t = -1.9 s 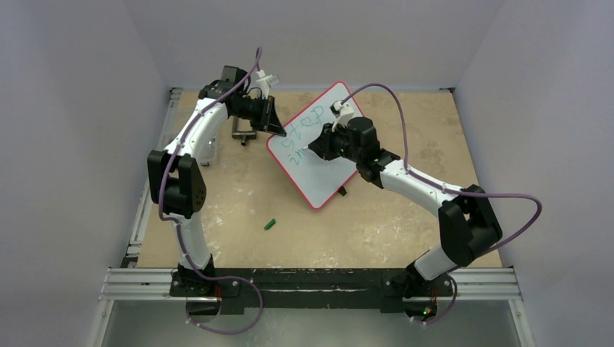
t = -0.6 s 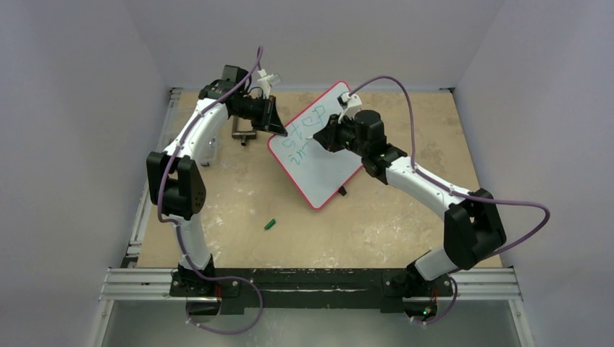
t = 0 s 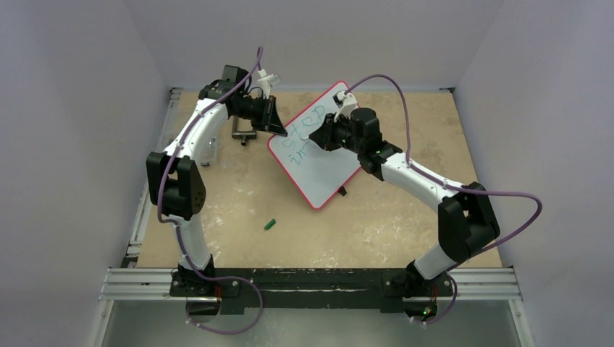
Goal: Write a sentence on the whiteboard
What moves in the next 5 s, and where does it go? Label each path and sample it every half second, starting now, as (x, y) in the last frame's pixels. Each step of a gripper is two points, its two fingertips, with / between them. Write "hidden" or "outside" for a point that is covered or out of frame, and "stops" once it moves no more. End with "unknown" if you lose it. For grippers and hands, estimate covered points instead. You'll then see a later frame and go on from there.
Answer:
white marker with green tip: (312, 138) (315, 145) (318, 149) (319, 141) (321, 136) (320, 138) (322, 142) (322, 134) (320, 136) (328, 133) (347, 142)
robot's right gripper: (312, 135)/(313, 134) (316, 148)/(318, 147) (319, 146)/(321, 145) (319, 141)/(321, 140) (321, 134)/(323, 133) (321, 135)/(323, 135) (324, 142)/(325, 141) (323, 132)/(325, 132) (320, 135)/(321, 135) (328, 130)/(330, 130) (346, 141)/(348, 141)

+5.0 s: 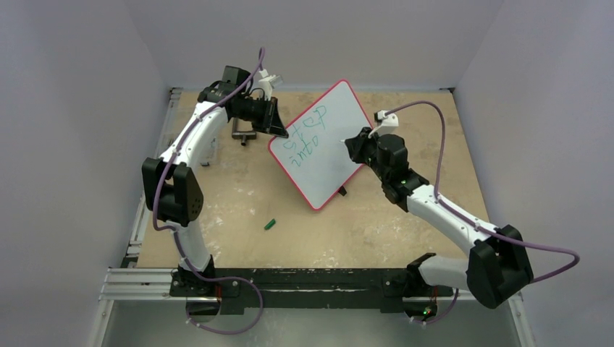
white marker with green tip: (348, 143) (355, 137) (346, 132) (336, 127) (335, 128) (338, 128) (338, 126) (340, 135) (336, 137) (336, 121) (345, 118)
robot's right gripper: (348, 140)/(350, 140) (355, 135)/(357, 135) (343, 130)/(345, 130) (335, 126)/(337, 125) (335, 127)/(337, 127) (339, 127)/(341, 127) (336, 118)/(338, 118) (341, 135)/(343, 135) (336, 137)/(338, 137) (336, 119)/(338, 118) (347, 115)/(349, 115)

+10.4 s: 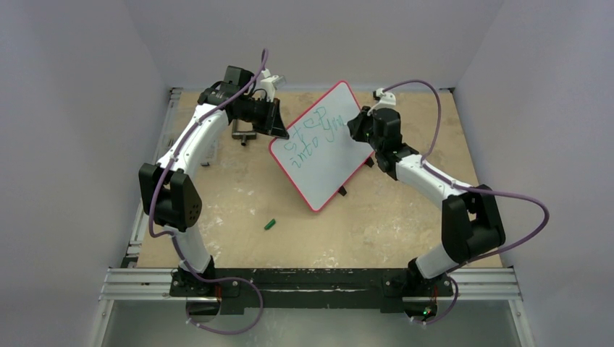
white marker with green tip: (349, 124) (353, 118) (350, 109) (349, 111) (350, 117) (349, 116) (351, 110) (358, 105) (361, 111) (336, 145) (324, 169)
robot's right gripper: (350, 123)/(352, 123) (355, 117)/(357, 117) (351, 109)/(353, 109) (350, 110)/(352, 111) (350, 119)/(352, 119) (350, 116)/(352, 116) (348, 109)/(351, 109) (360, 102)/(362, 103) (360, 112)/(362, 112) (335, 143)/(337, 143) (323, 167)/(325, 166)

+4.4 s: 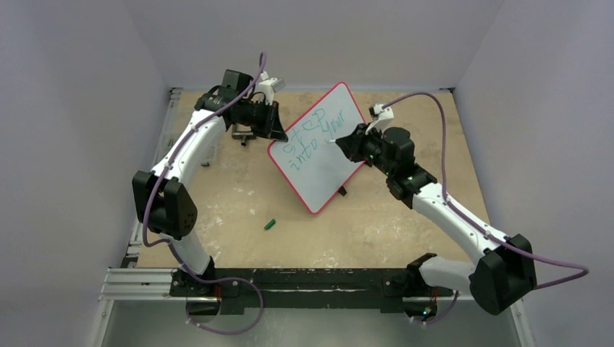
white marker with green tip: (338, 142) (324, 168) (320, 173) (315, 176) (313, 171) (322, 185) (318, 178) (312, 168) (314, 164) (315, 167) (316, 170)
robot's right gripper: (338, 139)/(340, 139) (324, 166)/(326, 165) (317, 172)/(319, 171) (314, 174)/(316, 173) (313, 168)/(315, 168) (321, 184)/(323, 183) (317, 173)/(319, 172) (311, 166)/(313, 165) (314, 162)/(316, 161) (317, 165)/(319, 165) (314, 172)/(316, 171)

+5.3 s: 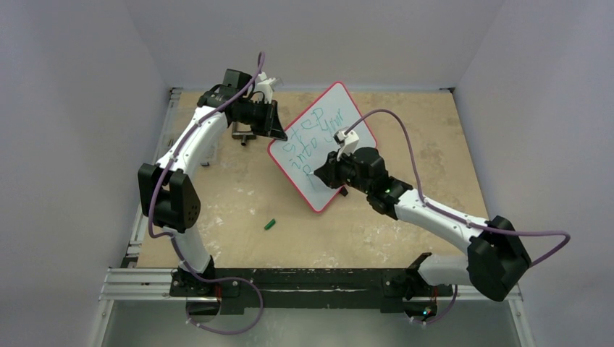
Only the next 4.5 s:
white marker with green tip: (317, 173) (319, 169) (320, 167) (322, 170) (323, 168) (321, 163) (318, 163) (319, 165) (322, 164) (327, 160)
robot's right gripper: (316, 171)/(318, 170) (321, 166)/(323, 165) (319, 165)/(321, 164) (322, 171)/(324, 170) (325, 166)/(327, 165) (322, 163)/(324, 162) (317, 161)/(319, 161) (319, 164)/(321, 164) (321, 166)/(323, 165) (329, 157)/(331, 156)

